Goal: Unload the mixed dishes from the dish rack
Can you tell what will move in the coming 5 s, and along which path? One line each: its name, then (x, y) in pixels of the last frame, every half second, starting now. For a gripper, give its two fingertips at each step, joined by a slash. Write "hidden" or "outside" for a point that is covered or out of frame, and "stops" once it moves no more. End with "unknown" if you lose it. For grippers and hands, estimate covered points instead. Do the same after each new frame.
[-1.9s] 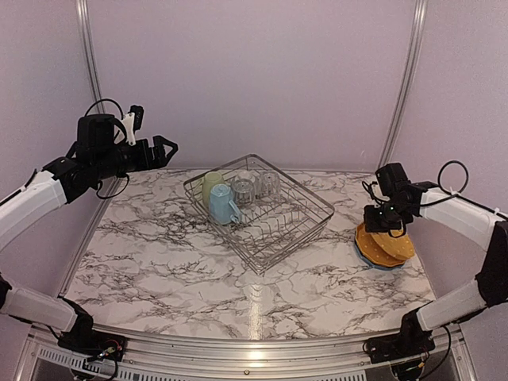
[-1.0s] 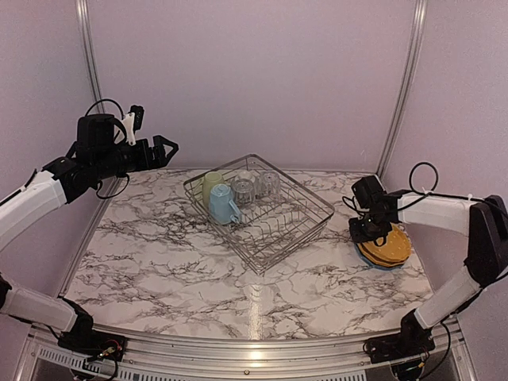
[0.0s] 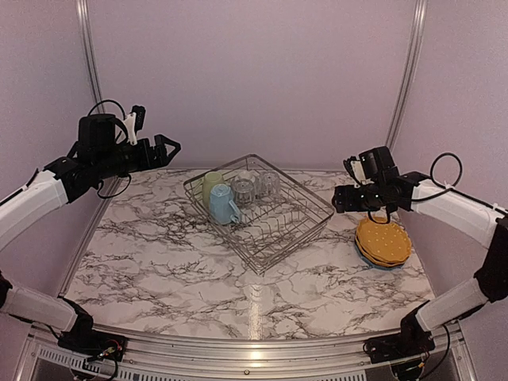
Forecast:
clear drinking glass: (269, 185) (269, 185) (269, 185) (269, 185) (268, 182) (267, 174) (260, 161) (245, 154) (232, 162) (218, 170) (201, 182)
robot's left gripper: (155, 153)/(179, 147) (158, 159)/(183, 153) (159, 159)/(184, 153) (160, 159)/(184, 154) (160, 159)/(184, 154) (162, 163)/(187, 157) (183, 166)/(204, 157) (202, 178)/(208, 157) (216, 174)/(218, 157) (216, 166)/(216, 160) (202, 167)/(203, 165)
robot's right gripper: (332, 202)/(355, 201) (271, 178)/(294, 173) (259, 181)/(281, 175) (260, 184)/(278, 178) (260, 183)/(276, 178) (266, 158)/(284, 154) (268, 154)/(278, 159) (256, 144)/(256, 151) (239, 160)/(238, 167) (233, 162)/(231, 169) (232, 164)/(233, 171)

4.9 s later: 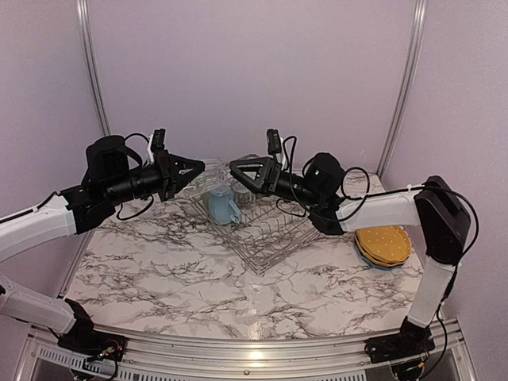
clear drinking glass: (206, 178) (161, 212) (129, 239) (128, 244) stops
robot's left gripper: (202, 167)/(203, 165) (146, 209)/(148, 209) (137, 238)/(139, 238) (137, 245)/(139, 245) (124, 238)/(143, 241) (120, 179)/(151, 173) (131, 132)/(155, 122) (136, 149)/(160, 142) (136, 148)/(160, 141) (138, 150)/(162, 143) (144, 157)/(169, 150)
robot's right gripper: (232, 164)/(233, 171) (236, 164)/(254, 168) (249, 154)/(278, 156) (274, 155)/(306, 154) (257, 165)/(287, 160) (242, 173)/(271, 165) (243, 180)/(271, 173) (238, 188)/(261, 182) (234, 192)/(257, 186) (235, 190)/(252, 186) (238, 174)/(256, 170)

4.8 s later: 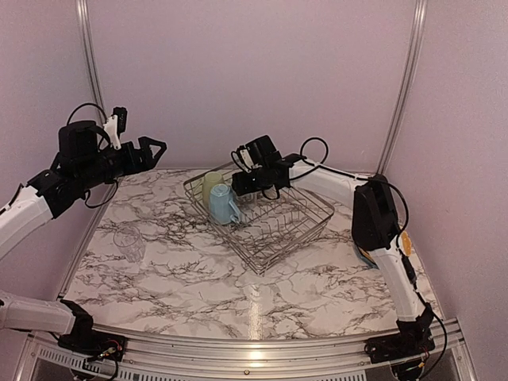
clear drinking glass: (243, 192) (240, 182) (238, 173) (232, 171) (225, 177) (220, 180) (200, 185) (136, 180) (121, 206) (121, 227) (123, 232)
robot's left gripper: (140, 153)/(165, 146) (152, 167)/(176, 161) (188, 176)/(197, 157) (214, 179)/(210, 155) (218, 172)/(214, 158) (218, 166)/(218, 165) (199, 175)/(199, 174) (144, 175)/(146, 175) (130, 208)/(132, 208) (129, 229)/(131, 230) (132, 233)/(134, 233)
robot's right gripper: (235, 187)/(253, 182) (249, 153)/(267, 152) (258, 151)/(264, 158) (234, 163)/(234, 171) (232, 162)/(230, 170) (232, 162)/(230, 170) (248, 163)/(250, 173) (260, 161)/(268, 169) (260, 164)/(270, 172) stops

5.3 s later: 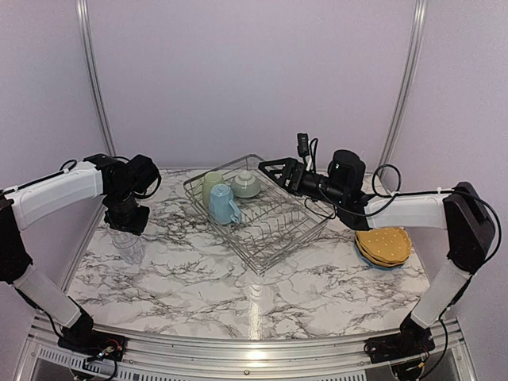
light blue mug: (223, 205) (223, 205) (223, 205) (223, 205) (223, 205) (223, 205) (223, 204) (224, 198) (231, 167) (256, 160) (253, 164)
robot's left gripper: (126, 229)/(138, 232) (122, 197)/(151, 199) (142, 137)/(171, 135) (129, 150)/(157, 151) (118, 144)/(147, 145) (117, 145)/(147, 148) (120, 148)/(150, 151) (134, 141)/(163, 139) (167, 166)/(187, 154) (217, 179)/(224, 162) (231, 175)/(234, 160)
robot's right gripper: (260, 166)/(270, 173) (250, 172)/(266, 177) (223, 191)/(245, 185) (230, 202)/(244, 194) (230, 213)/(240, 207) (229, 214)/(235, 210) (231, 212)/(233, 210) (231, 205)/(233, 203) (245, 179)/(248, 178) (262, 171)/(262, 172) (259, 181)/(258, 181)

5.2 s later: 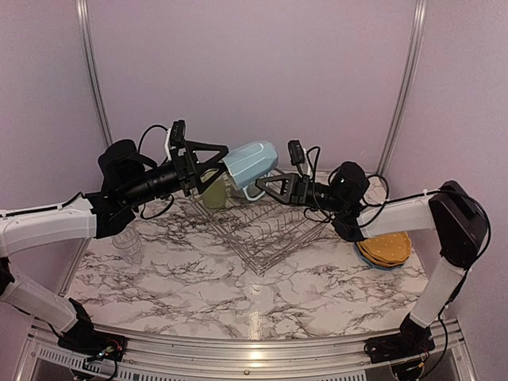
light blue mug: (251, 166) (240, 171) (237, 178) (202, 194) (163, 232) (143, 264) (140, 270) stops
robot's left gripper: (226, 167)/(227, 151) (227, 165)/(227, 157) (228, 168)/(228, 166) (201, 180)/(203, 179) (168, 225)/(171, 224) (154, 270)/(157, 270) (144, 273)/(156, 277) (135, 252)/(160, 259) (122, 165)/(152, 164) (128, 132)/(160, 133) (123, 144)/(157, 146)
robot's right gripper: (257, 182)/(257, 183) (246, 187)/(246, 187) (243, 191)/(242, 192) (253, 186)/(254, 192) (256, 188)/(258, 194) (256, 190)/(259, 195) (256, 191)/(259, 196) (254, 196)/(261, 201) (252, 176)/(270, 178) (233, 180)/(257, 174) (211, 185)/(234, 176)

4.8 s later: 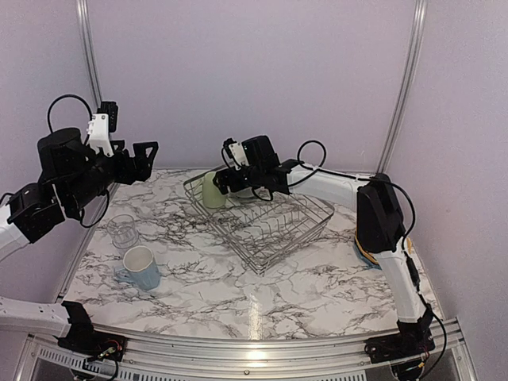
light green mug: (214, 190) (214, 190) (214, 190) (215, 189) (219, 179) (229, 170) (242, 175) (248, 175) (248, 177) (242, 175) (236, 175)
robot's left gripper: (123, 143)/(157, 145) (120, 143)/(153, 144) (120, 142)/(153, 144) (121, 143)/(155, 145) (128, 147)/(162, 150) (149, 139)/(180, 134) (203, 178)/(218, 163) (233, 183)/(238, 168) (242, 177)/(243, 172) (239, 172)/(240, 170) (216, 166)/(217, 164)
robot's right gripper: (215, 182)/(239, 174) (207, 190)/(228, 180) (204, 191)/(223, 181) (205, 190)/(221, 181) (206, 173)/(224, 166) (227, 160)/(240, 163) (250, 163)/(250, 176) (255, 161)/(250, 177) (253, 163)/(249, 179) stops

